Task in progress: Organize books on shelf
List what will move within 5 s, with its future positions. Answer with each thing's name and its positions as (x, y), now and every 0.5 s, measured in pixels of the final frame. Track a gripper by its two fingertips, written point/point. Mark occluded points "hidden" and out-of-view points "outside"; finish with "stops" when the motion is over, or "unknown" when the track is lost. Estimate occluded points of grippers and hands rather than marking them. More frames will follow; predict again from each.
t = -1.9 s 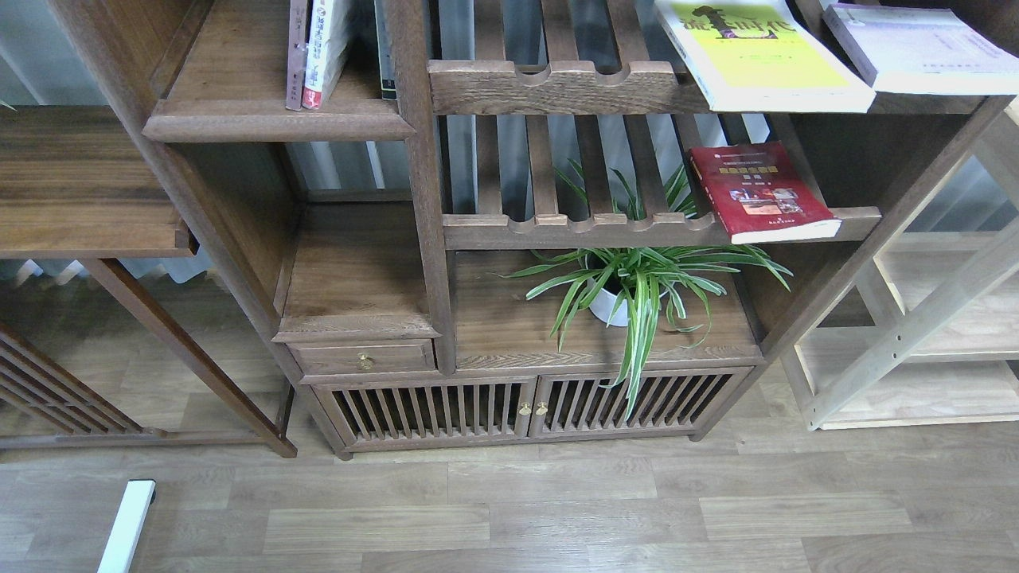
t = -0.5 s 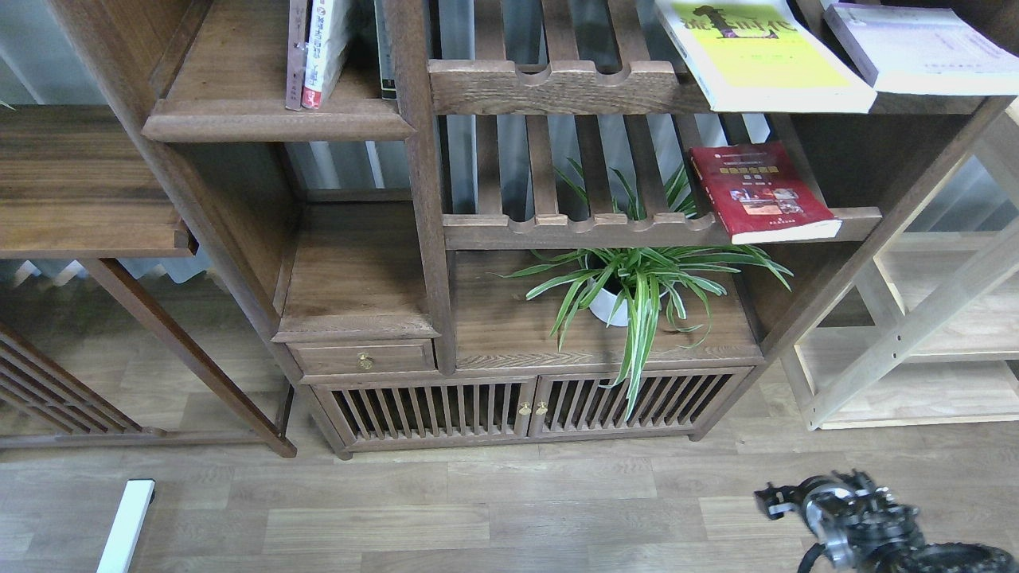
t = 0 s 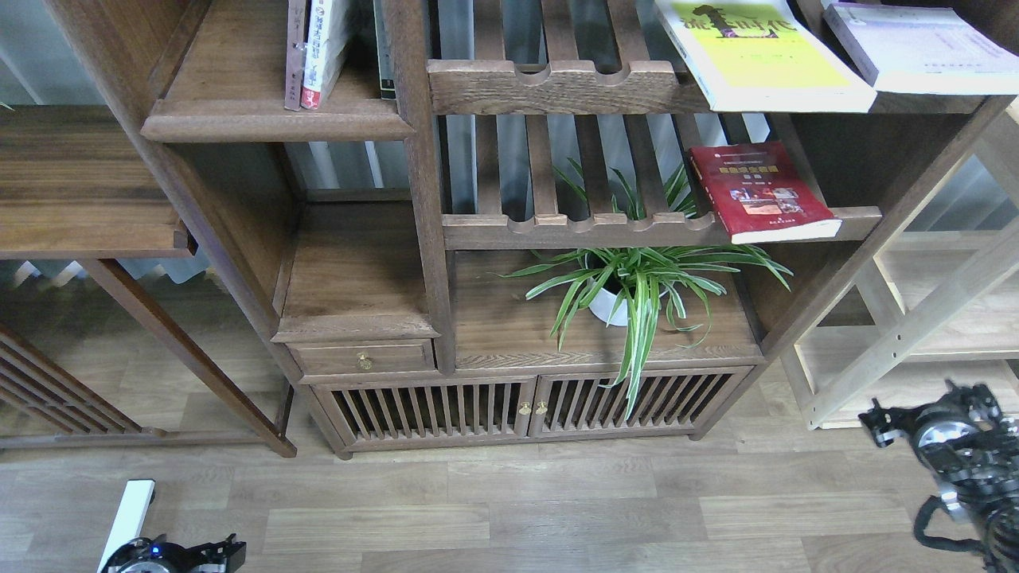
robot's left gripper: (198, 520)/outside (214, 492)/(190, 545) (204, 455)/(183, 507) (105, 321)/(99, 376) (203, 242)/(194, 292) (290, 284)/(261, 317) (308, 361)/(273, 390) (300, 364)/(265, 392) (285, 367)/(249, 396) (268, 367)/(232, 398) (262, 373)/(225, 403)
robot's right gripper: (932, 353)/(961, 406) outside outside outside outside outside (1012, 80)/outside (965, 76)/outside (917, 54)/(988, 44) (916, 50)/(976, 37) (931, 40)/(996, 28)

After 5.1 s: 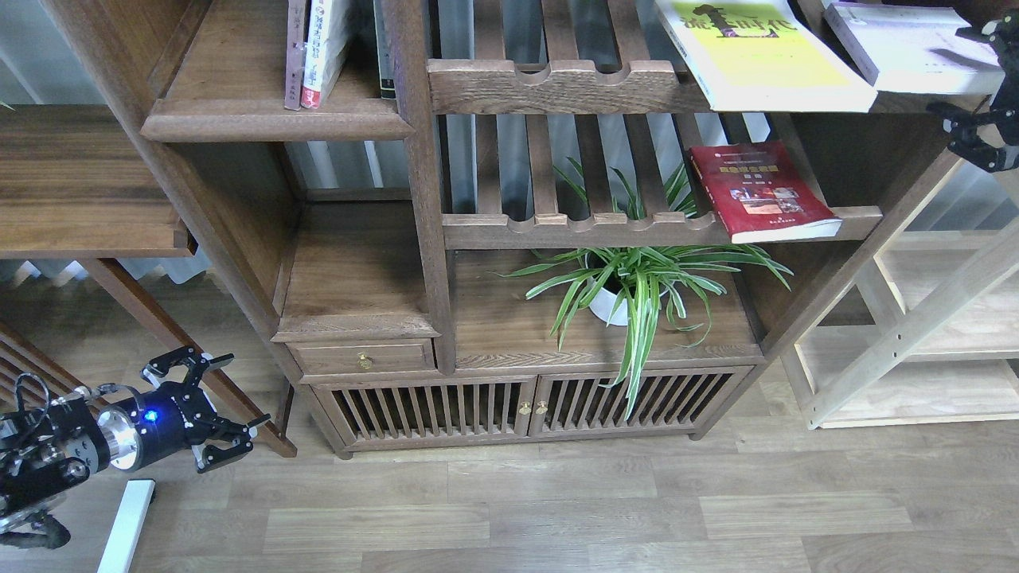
pale lavender book: (923, 48) (923, 46) (941, 15) (973, 5) (993, 0) (1013, 0) hidden (1016, 315) (885, 400) (776, 441) (688, 473)
robot's left gripper: (262, 374)/(225, 404) (254, 375)/(217, 406) (249, 381)/(212, 412) (247, 391)/(209, 423) (246, 399)/(208, 430) (244, 404)/(205, 436) (263, 409)/(226, 439) (315, 428)/(278, 457) (342, 439)/(310, 473) (392, 460)/(359, 494) (391, 466)/(354, 499)
robot's right gripper: (934, 34)/(999, 21) (955, 27)/(959, 26) outside outside outside outside outside outside (917, 384)/(919, 385) (799, 422)/(801, 422) (697, 461)/(699, 461)

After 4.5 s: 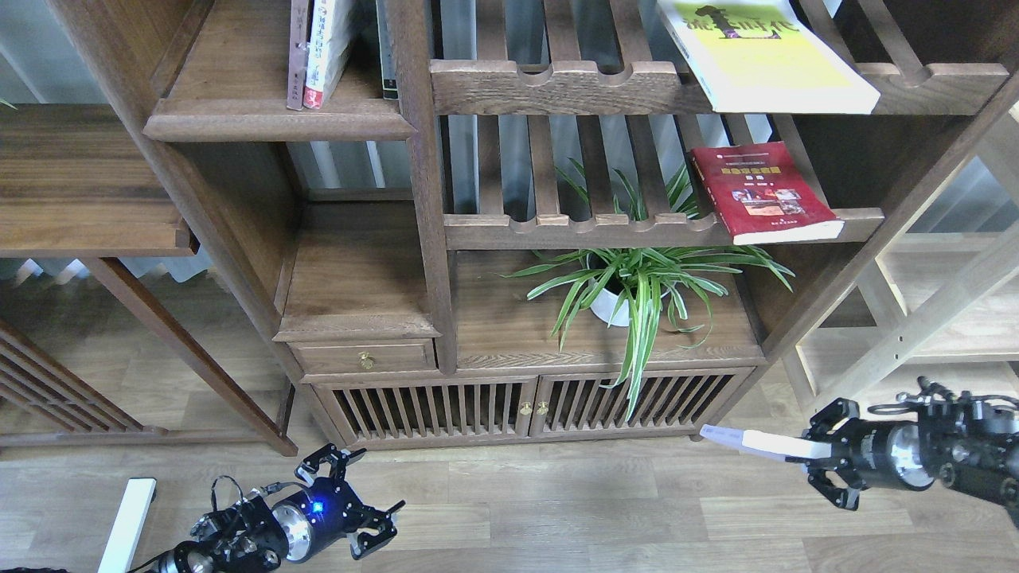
pale lavender book: (766, 444) (679, 476) (593, 508) (528, 528) (498, 527) (481, 521) (477, 515) (488, 502) (508, 486) (420, 406) (269, 273)
robot's left gripper: (392, 465)/(358, 499) (394, 468)/(356, 500) (421, 491)/(380, 515) (455, 505)/(414, 525) (475, 515)/(433, 530) (465, 525)/(450, 526) (458, 523)/(458, 523) (469, 532)/(469, 532) (492, 510)/(492, 510) (396, 440)/(396, 440) (268, 302)/(268, 302)
robot's right gripper: (793, 425)/(794, 425) (686, 465)/(687, 465) (602, 490)/(603, 490) (551, 503)/(552, 503) (518, 498)/(520, 497) (489, 489)/(490, 489) (483, 479)/(485, 478) (495, 427)/(530, 428) (660, 389)/(698, 401) (791, 398)/(834, 419) (821, 398)/(865, 422)

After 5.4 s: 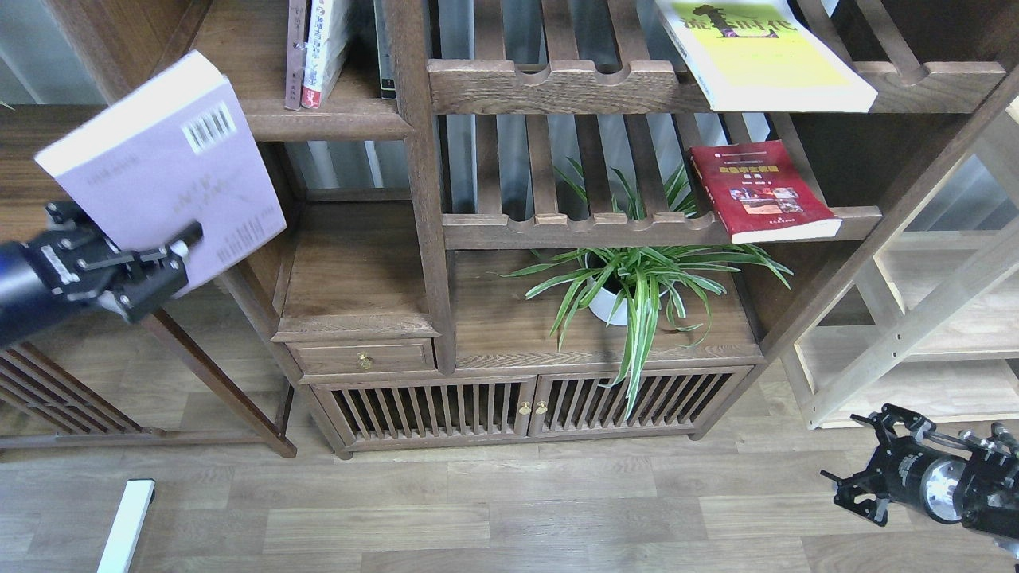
pale lavender book: (166, 178) (99, 39) (58, 10) (105, 8) (152, 7) (174, 7) (214, 10) (242, 11) (250, 15) (249, 15) (241, 10)
robot's left gripper: (195, 202)/(195, 202) (106, 45)/(106, 45) (74, 13)/(74, 13) (152, 20)/(152, 20) (176, 2)/(176, 2) outside outside outside (256, 3)/(256, 3) (254, 4)/(254, 4) outside
robot's right gripper: (829, 412)/(875, 436) (829, 419)/(876, 443) (830, 426)/(877, 449) stops

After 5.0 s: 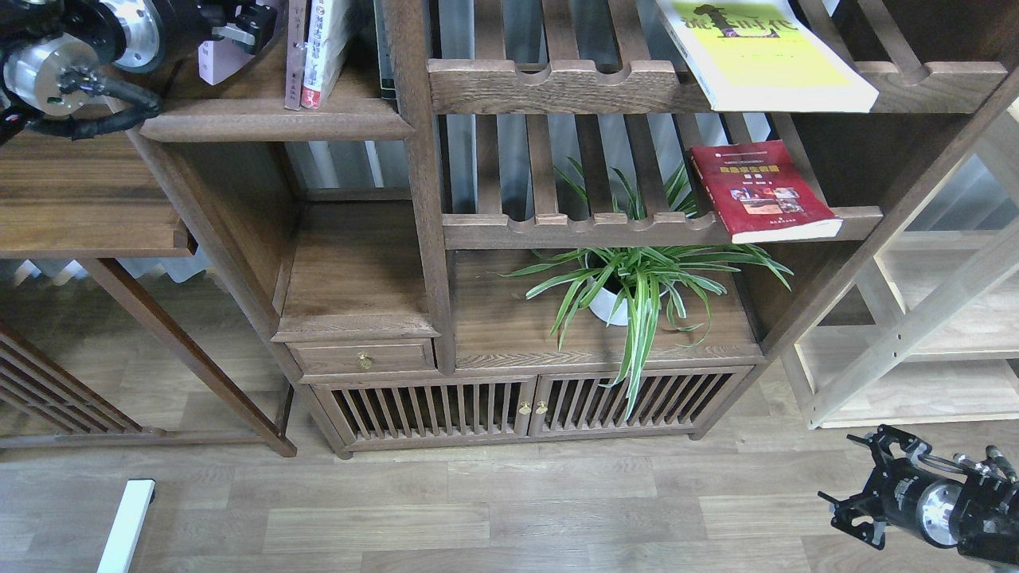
pale lavender book: (240, 10) (267, 6) (286, 13) (285, 21) (283, 27) stops
thin mauve-brown book: (298, 38) (314, 38) stops
white book with red-tipped spine: (328, 37) (339, 37) stops
robot's left gripper: outside outside (297, 2)/(297, 2) outside/(282, 41) outside/(262, 48) (283, 2)/(268, 67) (223, 9)/(211, 78) (201, 83)/(185, 147) (222, 244)/(200, 301) (251, 390)/(227, 445) (298, 498)/(274, 553)
robot's right gripper: (826, 433)/(873, 456) (827, 433)/(874, 456) (827, 432)/(875, 456) (828, 433)/(875, 456) (829, 434)/(876, 457) (832, 441)/(880, 465) (832, 448)/(880, 472) (838, 449)/(887, 473) (838, 454)/(887, 478) (842, 469)/(892, 493) (846, 481)/(897, 506)

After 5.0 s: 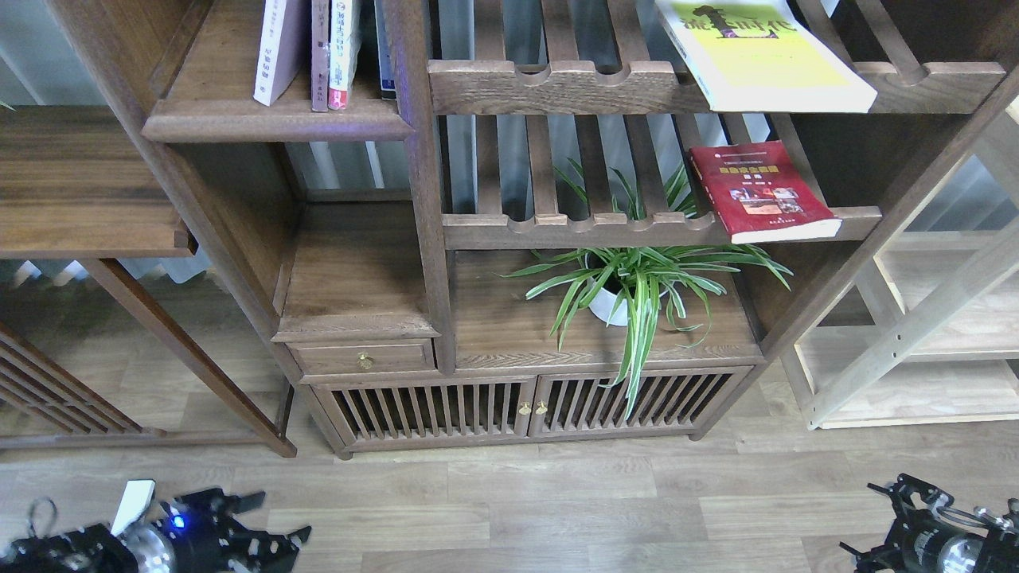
yellow-green book: (758, 46) (758, 46) (758, 46) (758, 46) (758, 46) (758, 46) (758, 46) (758, 46) (758, 46) (761, 48) (843, 10)
robot's left gripper: (297, 495)/(273, 550) (321, 571)/outside outside outside outside outside outside outside outside outside outside
robot's right gripper: (846, 481)/(897, 506) (838, 467)/(888, 492) (824, 408)/(870, 431) (848, 312)/(894, 329) (955, 137)/(1008, 150) (909, 88)/(969, 80) (833, 78)/(889, 58) (789, 64)/(842, 41) (776, 44)/(797, 35) (787, 50)/(790, 48) outside

